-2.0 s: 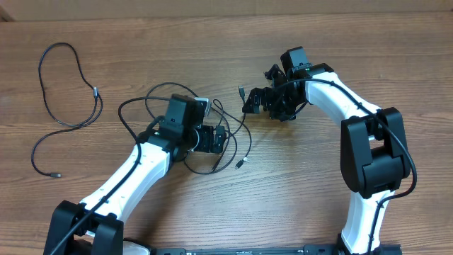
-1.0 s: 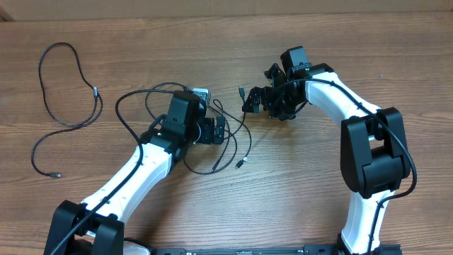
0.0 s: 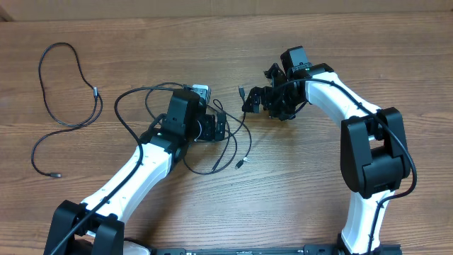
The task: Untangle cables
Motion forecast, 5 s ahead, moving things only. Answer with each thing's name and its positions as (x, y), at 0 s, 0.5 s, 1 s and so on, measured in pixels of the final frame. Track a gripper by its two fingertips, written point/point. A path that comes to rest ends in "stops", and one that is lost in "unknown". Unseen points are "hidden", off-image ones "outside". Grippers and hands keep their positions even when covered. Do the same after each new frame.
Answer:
robot's left gripper: (193, 114)/(224, 118) (193, 115)/(224, 118) (194, 126)/(224, 128) (196, 126)/(226, 128) (196, 126)/(226, 128) (196, 126)/(226, 128) (196, 126)/(226, 128) (196, 126)/(226, 128) (196, 126)/(226, 128) (207, 127)/(215, 128) (212, 131)/(212, 131)

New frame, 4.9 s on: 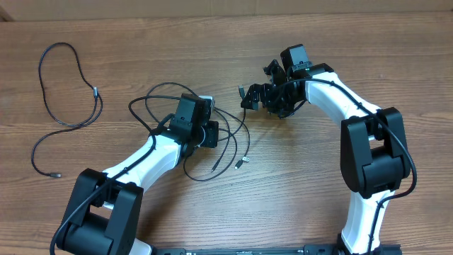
black cable with white tag: (217, 142) (215, 141) (210, 133) (195, 137) (181, 150) (172, 162) (177, 152) stops
robot's left gripper: (212, 130)/(212, 130) (211, 129)/(211, 129) (203, 114)/(203, 114) (161, 120)/(161, 120) (119, 144)/(120, 144) (116, 156)/(118, 156) (155, 152)/(158, 151) (172, 157)/(196, 156) (198, 139)/(210, 138) (201, 150)/(215, 147) (205, 147)/(217, 144)

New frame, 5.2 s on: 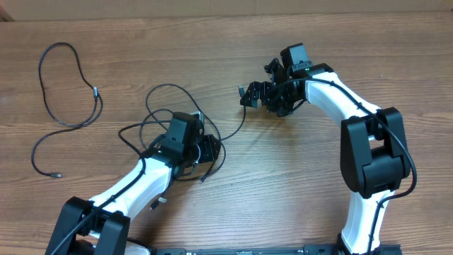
black cable with white tag: (178, 150) (178, 150) (178, 150) (178, 150) (178, 150) (178, 150) (181, 150) (185, 150) (200, 149) (204, 147) (204, 145)
robot's left gripper: (207, 147)/(219, 145) (214, 148)/(220, 147) (224, 153)/(230, 153) (215, 157)/(223, 155) (216, 163)/(224, 161) (218, 165)/(227, 162) (223, 162)/(231, 160) (240, 161)/(240, 161) (249, 147)/(249, 147) (237, 136)/(237, 136) (233, 135)/(233, 135)

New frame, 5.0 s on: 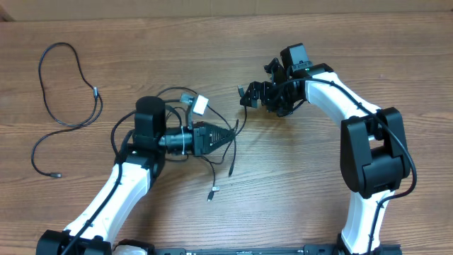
black cable with white tag: (204, 145) (203, 145) (210, 143) (214, 143) (214, 143) (214, 143) (214, 143) (214, 143) (214, 143) (215, 137) (215, 129)
robot's left gripper: (233, 135)/(233, 135) (233, 130)/(233, 130) (228, 137)/(228, 137) (201, 126)/(201, 126) (185, 145)/(192, 139) (206, 139)/(222, 136) (216, 130)/(239, 128) (223, 131)/(232, 130) (228, 126)/(232, 125) (243, 113)/(243, 113) (242, 106)/(243, 106)

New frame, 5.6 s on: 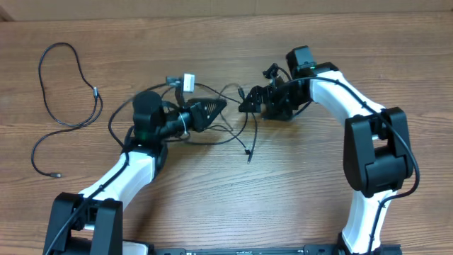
plain black cable: (211, 119) (211, 119) (211, 119) (208, 122) (205, 125) stops
black cable with white tag: (217, 119) (219, 128) (215, 141) (203, 146) (193, 156) (189, 161) (188, 161) (188, 162) (188, 159) (186, 147) (177, 145)
robot's left gripper: (226, 104)/(226, 104) (225, 119)/(225, 119) (205, 150)/(205, 150) (186, 141)/(186, 141) (172, 164)/(172, 164) (163, 174)/(163, 174) (163, 174)/(163, 174) (163, 174)/(163, 174) (163, 174)/(163, 173) (163, 129)/(163, 129) (161, 125)/(161, 125)
robot's right gripper: (241, 111)/(261, 116) (252, 104)/(275, 110) (256, 104)/(281, 111) (252, 105)/(278, 112) (252, 105)/(278, 112) (247, 109)/(272, 115) (248, 119)/(265, 119) (224, 142)/(234, 135) (222, 147)/(224, 146) (222, 146)/(224, 144) (224, 141)/(226, 139)

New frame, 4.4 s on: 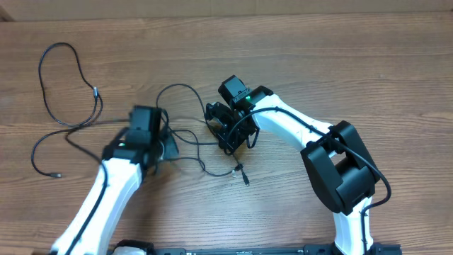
black cable with white tag: (188, 147) (177, 144) (179, 152) (182, 160) (183, 166) stops
robot's left gripper: (164, 145)/(164, 145) (160, 116)/(160, 116) (161, 152)/(162, 152) (165, 171)/(170, 169) (153, 159)/(173, 154) (159, 160)/(181, 151) (185, 172)/(201, 165) (185, 178)/(199, 171) (188, 171)/(197, 166) (190, 169)/(198, 165) (193, 166)/(195, 165)
robot's right gripper: (222, 146)/(224, 145) (224, 142)/(225, 140) (224, 141)/(227, 138) (223, 142)/(227, 137) (222, 142)/(228, 136) (227, 137)/(234, 130) (242, 125)/(252, 120) (235, 128)/(261, 115) stops

